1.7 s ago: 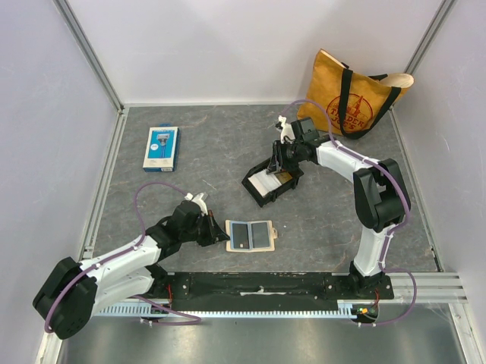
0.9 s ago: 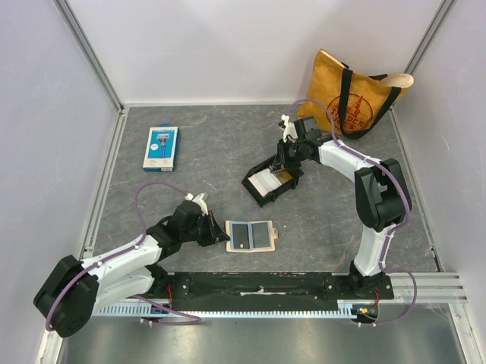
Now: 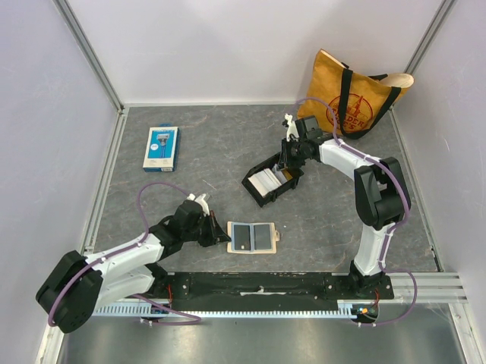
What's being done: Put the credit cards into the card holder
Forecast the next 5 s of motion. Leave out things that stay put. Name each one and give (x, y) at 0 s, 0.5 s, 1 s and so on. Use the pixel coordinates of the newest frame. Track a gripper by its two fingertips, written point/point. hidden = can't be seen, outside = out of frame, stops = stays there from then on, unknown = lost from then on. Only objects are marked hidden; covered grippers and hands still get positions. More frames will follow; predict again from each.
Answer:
silver-grey credit card: (279, 173) (279, 173) (280, 174) (279, 173) (277, 179) (267, 193) (244, 218) (238, 223) (236, 225) hidden hidden
robot's right gripper: (278, 169)/(278, 169) (279, 173)/(279, 173) (281, 176)/(281, 176) (279, 170)/(279, 170) (283, 155)/(283, 155) (265, 199)/(265, 199) (245, 219)/(245, 219) (239, 224)/(239, 224) (237, 224)/(237, 224) (235, 226)/(235, 226) (239, 226)/(239, 226)

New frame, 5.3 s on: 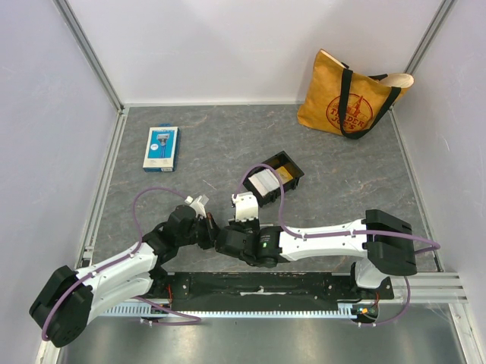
silver-grey credit card: hidden hidden hidden hidden hidden (270, 235) (272, 238) (268, 240) (259, 238) (251, 236) (244, 236)
robot's right gripper: (241, 226)/(241, 226) (242, 224)/(242, 224) (249, 224)/(249, 224) (260, 225)/(260, 225) (275, 231)/(275, 231) (271, 234)/(271, 234) (274, 236)/(274, 236) (273, 237)/(273, 237) (258, 236)/(258, 236) (246, 235)/(246, 235) (241, 237)/(241, 237)

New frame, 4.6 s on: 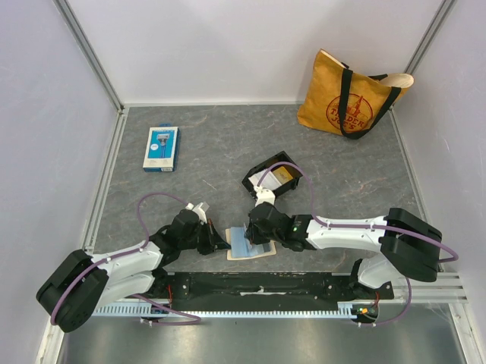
silver-grey credit card: (248, 236) (242, 235) (252, 232) (272, 232) (271, 236) (261, 237) (249, 235) (245, 229) (260, 241) stops
robot's right gripper: (245, 236)/(245, 236) (233, 238)/(233, 238) (256, 224)/(256, 224) (275, 232)/(275, 232) (273, 234)/(273, 234) (268, 234)/(268, 234) (249, 232)/(249, 232) (246, 223)/(246, 223) (263, 239)/(263, 239) stops

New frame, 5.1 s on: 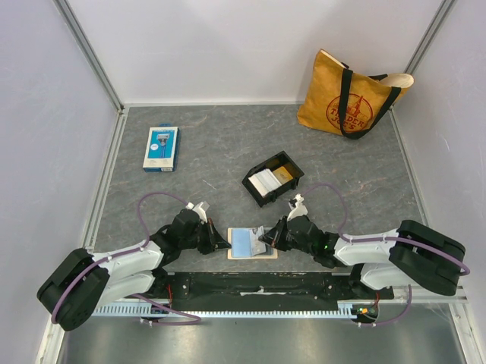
silver-grey credit card: (257, 240) (254, 241) (252, 243) (247, 245) (245, 245) (240, 245) stops
robot's right gripper: (260, 238)/(260, 238) (258, 239)/(258, 239) (254, 241)/(254, 241) (247, 244)/(251, 245) (248, 243)/(258, 245) (245, 247)/(245, 247) (250, 238)/(255, 237) (245, 233)/(245, 233) (254, 237)/(254, 237) (241, 238)/(241, 238) (246, 236)/(246, 236)

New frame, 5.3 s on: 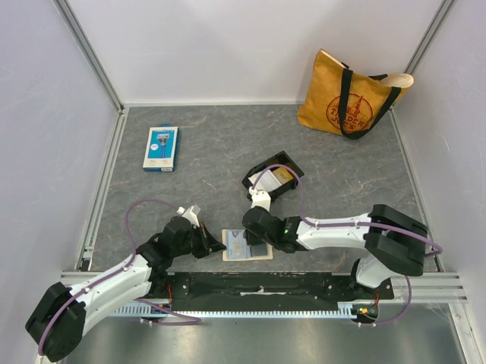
robot's right gripper: (245, 234)/(245, 234) (257, 188)/(264, 187) (273, 166)/(284, 165) (267, 169)/(281, 167) (264, 174)/(279, 173) (263, 176)/(274, 176) (265, 175)/(273, 175) (269, 174)/(272, 174) (274, 171)/(274, 171) (277, 172)/(277, 172) (277, 179)/(278, 178)

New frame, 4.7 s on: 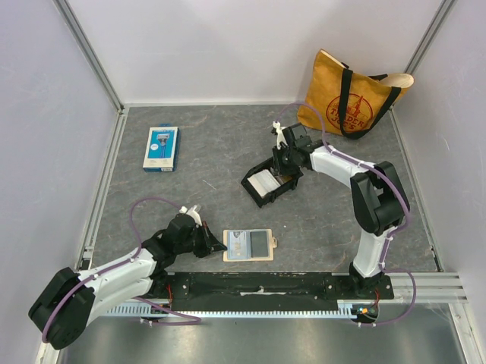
pale grey credit card: (278, 175) (278, 175) (277, 174) hidden hidden (248, 208) hidden hidden hidden hidden hidden
robot's right gripper: (275, 175)/(276, 175) (278, 178)/(278, 178) (278, 165)/(278, 165) (262, 175)/(262, 175) (258, 189)/(258, 189) (251, 206)/(251, 206) (245, 223)/(245, 223) (239, 228)/(239, 228) (234, 232)/(234, 232) stops

